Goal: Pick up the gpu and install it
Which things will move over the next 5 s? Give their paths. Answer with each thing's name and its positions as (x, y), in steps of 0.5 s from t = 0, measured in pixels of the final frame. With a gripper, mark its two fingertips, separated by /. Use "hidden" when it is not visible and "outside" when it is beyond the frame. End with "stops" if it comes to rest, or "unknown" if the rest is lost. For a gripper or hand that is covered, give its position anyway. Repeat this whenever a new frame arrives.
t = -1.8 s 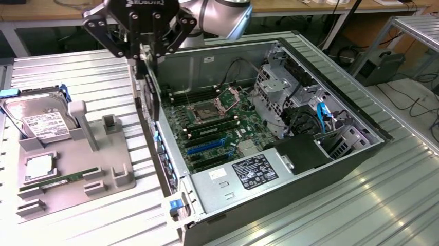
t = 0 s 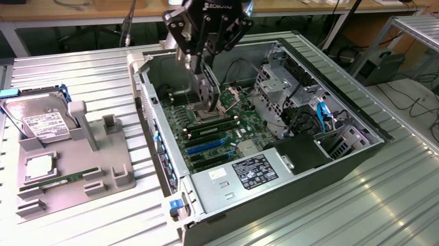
graphics card with black fan: (201, 79) (213, 79) (223, 80) (233, 81) (235, 81) stops
gripper: (205, 70)/(196, 71) (217, 72)/(209, 73) (229, 74)/(221, 75) (238, 76)/(231, 77) (243, 78)/(236, 79) (243, 78)/(236, 79) (243, 78)/(236, 79) (243, 78)/(236, 79) (243, 78)/(236, 80) (244, 78)/(238, 81) (245, 78)/(240, 81)

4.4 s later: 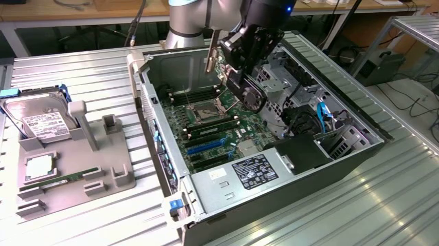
graphics card with black fan: (238, 81) (238, 81) (239, 81) (239, 81) (239, 80) (239, 80) (239, 80) (238, 81) (237, 83) (235, 86) (233, 90)
gripper: (244, 78)/(238, 81) (245, 78)/(240, 81) (246, 78)/(241, 81) (247, 78)/(242, 82) (248, 77)/(244, 82) (248, 77)/(245, 82) (248, 77)/(245, 82) (247, 77)/(245, 83) (245, 80)/(244, 85) (243, 82)/(243, 88) (241, 84)/(242, 90)

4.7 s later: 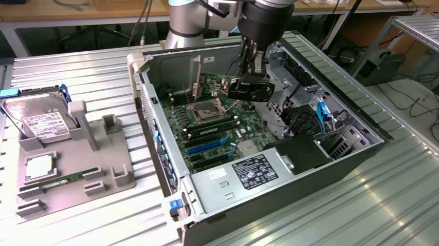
graphics card with black fan: (234, 87) (232, 91) (231, 94) (229, 97) (227, 99) (225, 104) (221, 108) (218, 113) (216, 118) (213, 122) (211, 127)
gripper: (242, 83)/(243, 89) (240, 85)/(242, 91) (238, 88)/(241, 94) (237, 90)/(240, 96) (235, 91)/(239, 97) (234, 97)/(238, 103) (229, 102)/(233, 108) (223, 108)/(227, 114) (219, 112)/(222, 118) (216, 115)/(219, 121) (215, 119)/(218, 125)

